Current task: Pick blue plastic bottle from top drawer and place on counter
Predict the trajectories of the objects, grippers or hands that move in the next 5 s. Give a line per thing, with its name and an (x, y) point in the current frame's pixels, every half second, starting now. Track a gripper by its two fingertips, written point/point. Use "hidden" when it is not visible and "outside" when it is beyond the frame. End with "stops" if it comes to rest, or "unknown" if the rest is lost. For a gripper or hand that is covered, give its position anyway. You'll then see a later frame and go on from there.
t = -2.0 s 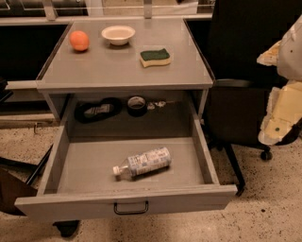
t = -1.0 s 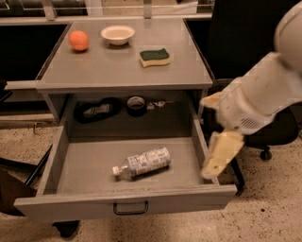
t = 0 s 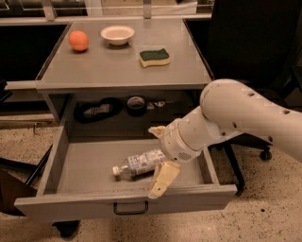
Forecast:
clear plastic bottle with blue label: (143, 164) (143, 164) (143, 164) (143, 164) (143, 164) (142, 164) (141, 167) (141, 164) (137, 148) (134, 132) (127, 98)
robot gripper with yellow fingers: (149, 130)/(152, 196) (147, 129)/(148, 190) (146, 128)/(143, 182) (147, 130)/(142, 182) (147, 133)/(141, 181) (147, 137)/(140, 180) (144, 146)/(139, 180) (143, 148)/(138, 177) (136, 135)/(135, 161) (132, 118)/(131, 146) (125, 82)/(124, 113)

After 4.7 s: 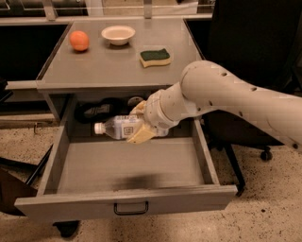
clear plastic bottle with blue label: (133, 127) (124, 83) (116, 40) (111, 38) (107, 36) (108, 47) (106, 51) (104, 53) (102, 59) (102, 64) (102, 63)
robot gripper with yellow fingers: (131, 112)/(130, 141) (122, 67)/(121, 99) (113, 22)/(111, 56) (110, 22)/(108, 53) (107, 21)/(105, 50) (106, 34)/(106, 60) (105, 39)/(104, 64) (103, 41)/(101, 65) (102, 47)/(100, 71) (102, 51)/(100, 75) (102, 50)/(100, 74)

